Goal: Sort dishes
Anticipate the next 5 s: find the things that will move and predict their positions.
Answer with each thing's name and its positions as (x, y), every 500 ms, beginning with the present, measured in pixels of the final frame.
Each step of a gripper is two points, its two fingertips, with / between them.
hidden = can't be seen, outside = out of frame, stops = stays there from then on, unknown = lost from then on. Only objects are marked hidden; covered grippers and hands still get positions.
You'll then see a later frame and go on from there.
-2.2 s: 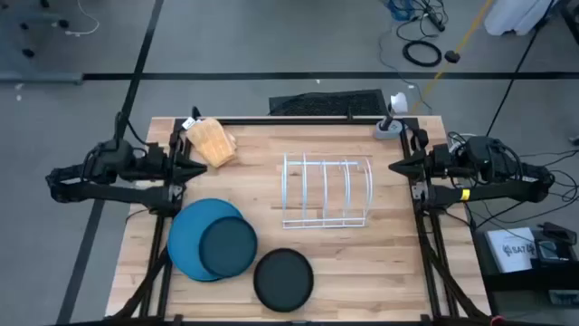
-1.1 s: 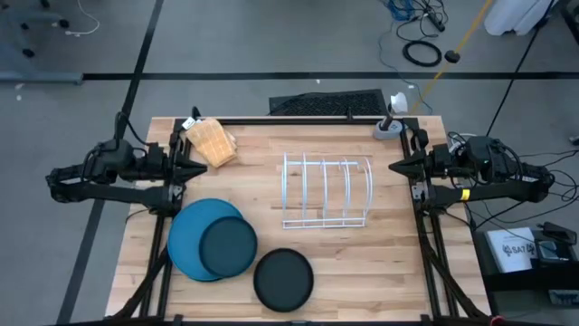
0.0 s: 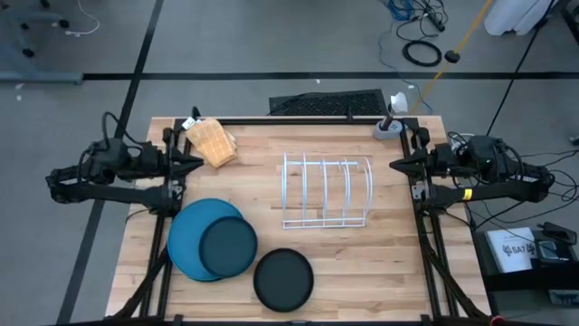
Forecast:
small dark teal plate: (228, 246) (228, 246) (228, 246) (228, 246) (228, 246) (228, 246) (228, 246) (226, 246) (225, 245) (231, 251) (241, 237)
large blue plate: (207, 239) (207, 239) (207, 239) (207, 239) (207, 239) (207, 239) (207, 239) (207, 239) (207, 239) (212, 243) (219, 244)
large dark green plate: (208, 241) (208, 241) (208, 241) (208, 241) (208, 241) (208, 241) (208, 241) (208, 241) (208, 241) (212, 245) (219, 248)
robot's left gripper: (207, 160)/(207, 164) (231, 176)/(230, 179) (239, 196)/(238, 198) (237, 193)/(237, 195) (238, 199)/(238, 202) (246, 198)/(244, 208) (253, 210)/(249, 223) (256, 221)/(251, 232) (253, 225)/(246, 235) (251, 228)/(250, 230) (257, 211)/(257, 212)
robot's right gripper: (389, 165)/(389, 165) (373, 166)/(373, 166) (370, 162)/(370, 162) stops

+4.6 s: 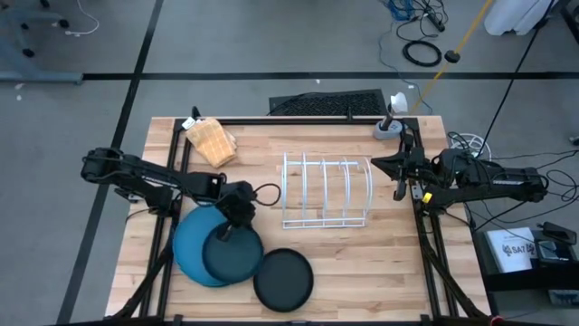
small dark teal plate: (233, 253) (243, 233) (276, 180) (316, 156) (327, 159) (328, 163) (328, 162) (328, 161) (334, 168) (343, 179) (354, 178)
robot's left gripper: (252, 228)/(252, 228) (258, 204)/(257, 205) (267, 144)/(268, 145) (292, 130)/(293, 130) (305, 138)/(305, 139) (309, 139)/(309, 140) (309, 136)/(310, 137) (310, 135)/(310, 136) (318, 145)/(318, 145) (330, 154)/(330, 155) (361, 173)/(361, 173)
robot's right gripper: (371, 161)/(371, 161) (371, 161)/(371, 161) (371, 160)/(371, 160) (377, 154)/(377, 154) (386, 152)/(386, 149) (367, 155)/(369, 142) (355, 153)/(358, 139) (350, 154)/(354, 140) (349, 159)/(352, 145) (383, 164)/(381, 146) (392, 170)/(388, 153)

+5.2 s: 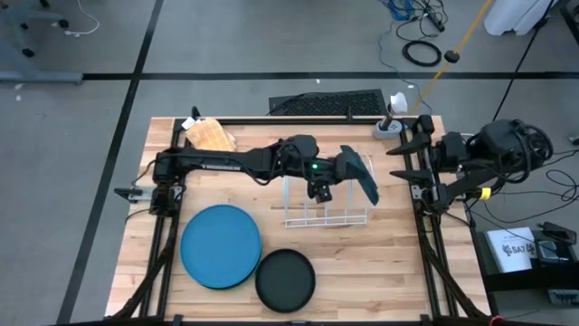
small dark teal plate: (359, 175) (351, 180) (349, 183) (349, 182) (349, 182) (349, 184) (352, 158) (364, 145) (356, 160) (348, 176) (342, 187)
white wire dish rack: (328, 191) (322, 192) (315, 193) (315, 194) (316, 194) (316, 194) (320, 194) (320, 194) (315, 195) (309, 197) (305, 198)
robot's left gripper: (366, 178)/(366, 178) (357, 183)/(357, 183) (357, 187)/(357, 187) (359, 184)/(358, 184) (359, 184)/(358, 184) (359, 184)/(358, 184) (362, 159)/(361, 159) (357, 138)/(357, 138) (362, 171)/(361, 171) (355, 168)/(355, 168) (349, 175)/(348, 175)
robot's right gripper: (390, 172)/(387, 155) (388, 174)/(385, 157) (382, 177)/(379, 160) (382, 178)/(379, 160) (382, 178)/(379, 160) (382, 178)/(379, 160) (383, 177)/(380, 160) (399, 166)/(397, 147) (406, 164)/(402, 146) (403, 165)/(400, 147) (385, 175)/(382, 157)

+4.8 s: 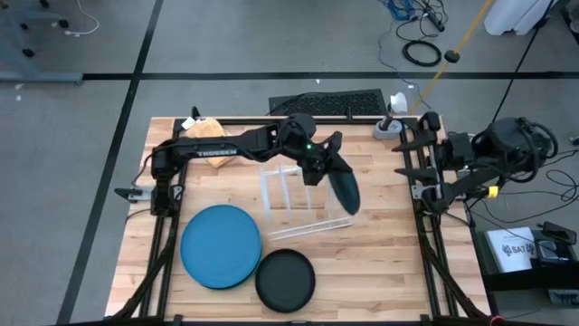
small dark teal plate: (344, 185) (340, 189) (337, 191) (336, 184) (335, 183) (332, 191) stops
robot's left gripper: (351, 172)/(351, 172) (349, 175)/(347, 177) (350, 174)/(346, 177) (351, 158)/(346, 162) (347, 163)/(342, 168) (345, 166)/(340, 170) (305, 164)/(301, 172) (266, 225)/(262, 233) (299, 255)/(296, 263) (308, 258)/(305, 265) (309, 256)/(306, 263)
robot's right gripper: (393, 171)/(390, 153) (381, 178)/(378, 160) (381, 178)/(378, 160) (381, 178)/(378, 160) (380, 178)/(378, 161) (380, 179)/(378, 161) (380, 180)/(377, 162) (377, 181)/(374, 164) (375, 183)/(372, 166) stops

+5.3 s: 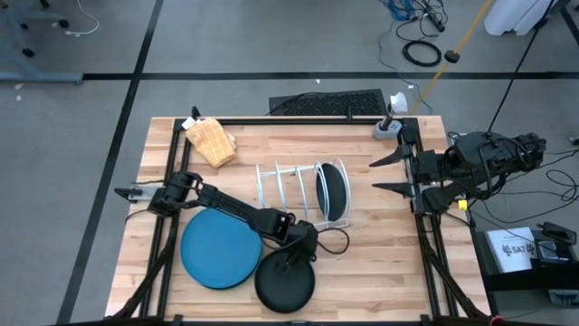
small black plate: (285, 281) (285, 281) (285, 281) (302, 265) (319, 249) (336, 234) (329, 197) (324, 181) (320, 179) (316, 175) (313, 169)
robot's left gripper: (306, 256)/(302, 263) (305, 252)/(300, 261) (305, 256)/(299, 264) (305, 259)/(304, 260) (326, 242)/(325, 242) (337, 205)/(337, 206) (333, 162)/(332, 163) (328, 145)/(327, 146) (329, 148)/(328, 148) (325, 148)/(324, 151) (328, 149)/(325, 159)

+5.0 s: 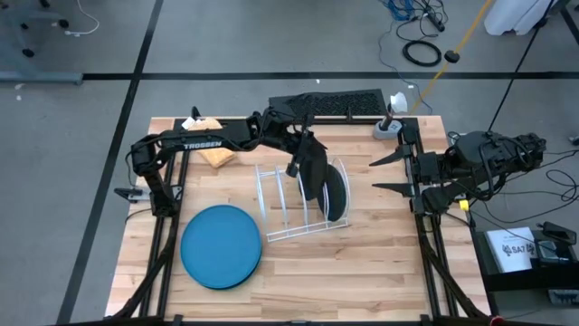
small black plate: (313, 169) (316, 175) (312, 187) (308, 188) (301, 192) (301, 192) (301, 192) (301, 192) (301, 192) (303, 191) (306, 190)
robot's left gripper: (328, 149)/(325, 159) (331, 155)/(328, 166) (321, 163)/(318, 173) (318, 164)/(314, 172) (297, 179)/(297, 190) (250, 225)/(250, 238) (220, 280)/(219, 292) (194, 298)/(194, 311) (198, 283)/(196, 295) (202, 285)/(202, 288) (205, 285)/(204, 286)
robot's right gripper: (373, 184)/(370, 166) (373, 184)/(370, 167) (373, 184)/(370, 167) (373, 184)/(370, 166) (373, 185)/(370, 167) (373, 185)/(370, 168) (366, 189)/(363, 172) (355, 201)/(352, 184) stops

